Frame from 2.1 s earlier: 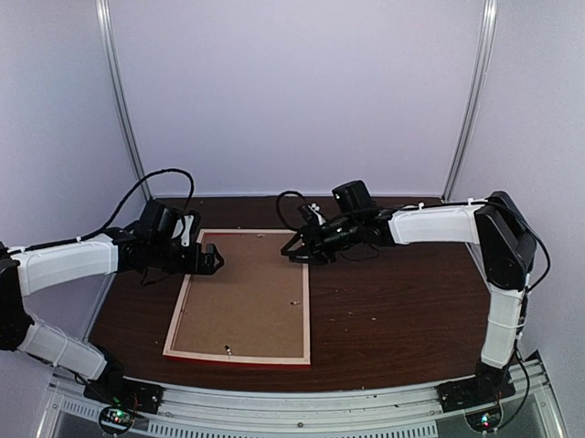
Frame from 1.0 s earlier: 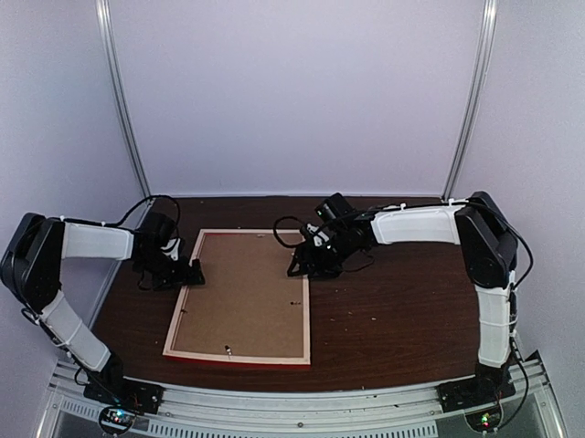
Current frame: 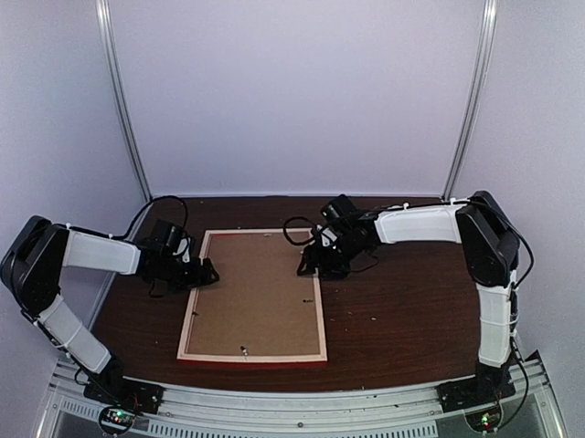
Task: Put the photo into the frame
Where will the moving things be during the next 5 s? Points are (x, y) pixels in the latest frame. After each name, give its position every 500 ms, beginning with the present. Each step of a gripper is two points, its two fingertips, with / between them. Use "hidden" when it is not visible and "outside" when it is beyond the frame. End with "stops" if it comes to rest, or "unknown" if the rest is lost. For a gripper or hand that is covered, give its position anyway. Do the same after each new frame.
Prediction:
wooden picture frame with red edge: (256, 292) (270, 294) (278, 295) (278, 295) (278, 295) (277, 294) (274, 292) (272, 289) (271, 288) (271, 285) (271, 282)
brown backing board: (256, 291) (269, 293) (277, 294) (277, 294) (277, 294) (276, 293) (273, 288) (270, 281) (268, 274) (267, 270) (266, 264)
robot's left gripper: (196, 285)/(220, 279) (207, 290)/(231, 283) (214, 294)/(238, 288) (213, 294)/(237, 288) (213, 294)/(237, 288) (213, 294)/(238, 288) (212, 293)/(236, 287) (207, 292)/(233, 287) stops
robot's right gripper: (298, 274)/(319, 279) (310, 271)/(331, 275) (315, 264)/(336, 266) (313, 273)/(333, 275) (318, 271)/(338, 274) (315, 269)/(333, 275) (320, 263)/(330, 271) (315, 242)/(321, 250) (312, 228)/(314, 235) (310, 223)/(311, 230) (301, 211)/(303, 218)

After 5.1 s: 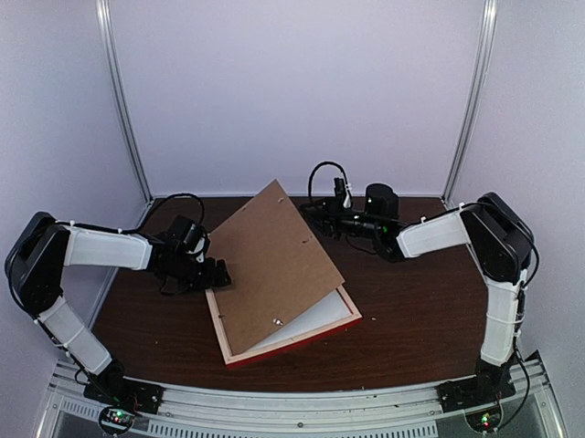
wooden picture frame with red edge: (271, 281) (271, 281) (271, 282) (271, 282) (271, 283) (272, 285) (276, 286) (280, 287) (284, 287) stops
brown backing board: (265, 262) (265, 262) (266, 263) (267, 264) (267, 265) (268, 268) (273, 270) (277, 271) (283, 271) (295, 267) (294, 260)
white photo sheet: (271, 282) (271, 282) (272, 283) (272, 283) (272, 284) (273, 285) (277, 286) (280, 287) (284, 287) stops
robot's left gripper: (206, 288)/(232, 283) (206, 288)/(232, 282) (206, 288)/(232, 282) (207, 288)/(233, 283) (208, 289)/(234, 283) (208, 289)/(234, 284) (214, 283)/(240, 278) (219, 281)/(244, 276) (222, 286)/(247, 282) (221, 287)/(249, 284) (208, 256)/(235, 250)
robot's right gripper: (299, 209)/(301, 216) (299, 208)/(302, 217) (303, 210)/(305, 220) (305, 205)/(305, 219) (311, 205)/(308, 225) (315, 208)/(312, 230) (302, 221)/(299, 245) (300, 225)/(306, 241) (313, 247)/(319, 254) (330, 239)/(330, 240) (333, 236)/(333, 237)

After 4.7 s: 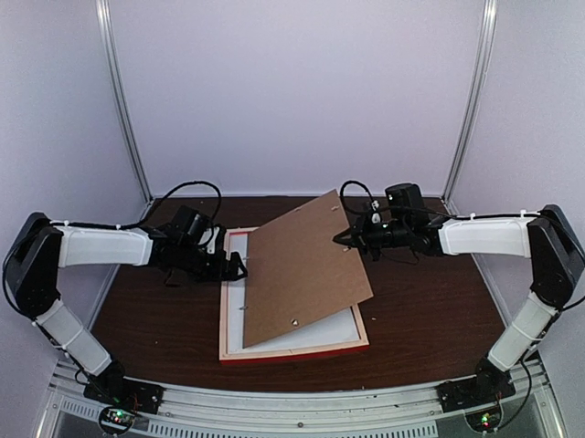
brown backing board: (300, 265) (290, 256) (282, 262) (281, 263) (280, 266) (280, 266) (281, 266) (283, 264) (284, 259) (286, 256) (287, 255)
robot's left gripper: (218, 276)/(246, 274) (202, 252)/(226, 244) (204, 246)/(229, 238) (208, 249)/(231, 243) (211, 251)/(234, 246) (214, 254)/(236, 249) (217, 262)/(238, 257) (220, 263)/(241, 257) (220, 267)/(242, 263) (221, 285)/(245, 286) (227, 299)/(251, 302)
robot's right gripper: (335, 239)/(336, 239) (329, 229)/(330, 230) (320, 231)/(320, 232) (317, 233)/(317, 233) (315, 236)/(315, 236) (315, 236)/(315, 237) (315, 236)/(316, 237) (318, 234)/(319, 234) (321, 230)/(321, 231) (323, 229)/(323, 229) (325, 227)/(326, 228)

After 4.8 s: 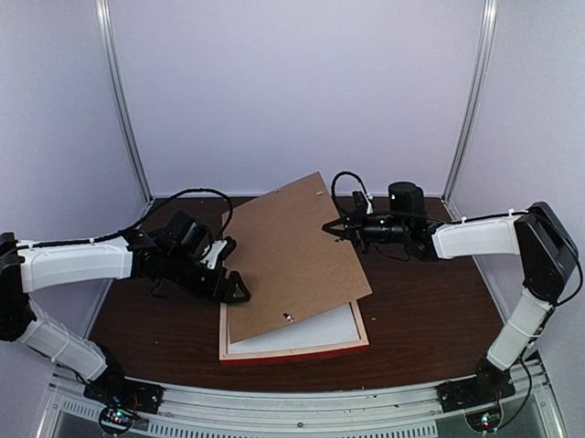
robot's left gripper: (226, 295)/(249, 297) (230, 306)/(254, 312) (234, 304)/(258, 311) (234, 285)/(262, 297) (234, 288)/(262, 300) (235, 297)/(262, 307) (241, 302)/(268, 310) (242, 297)/(269, 303) (221, 259)/(249, 262) (221, 267)/(247, 270) (212, 257)/(235, 249)

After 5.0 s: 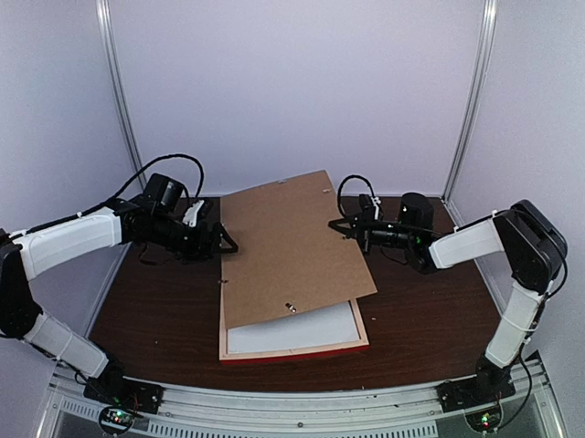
brown backing board: (286, 245) (285, 244) (283, 240) (282, 237) (282, 240) (282, 250) (279, 253) (275, 262) (274, 268) (279, 271) (287, 275)
robot's left gripper: (214, 257)/(237, 249) (229, 256)/(241, 247) (228, 249)/(233, 243) (230, 239)/(232, 236) (232, 233)/(233, 232) (232, 242)/(232, 241) (228, 243)/(229, 243) (227, 253)/(227, 253) (227, 259)/(227, 258) (232, 262)/(232, 261) (243, 265)/(243, 265)
robot's right gripper: (330, 224)/(330, 225) (329, 222)/(329, 222) (329, 221)/(329, 222) (329, 224)/(329, 225) (327, 228)/(326, 237) (328, 235)/(329, 248) (340, 230)/(343, 245) (349, 228)/(361, 236) (343, 262)/(358, 265) (340, 269)/(356, 270) (343, 268)/(358, 269)

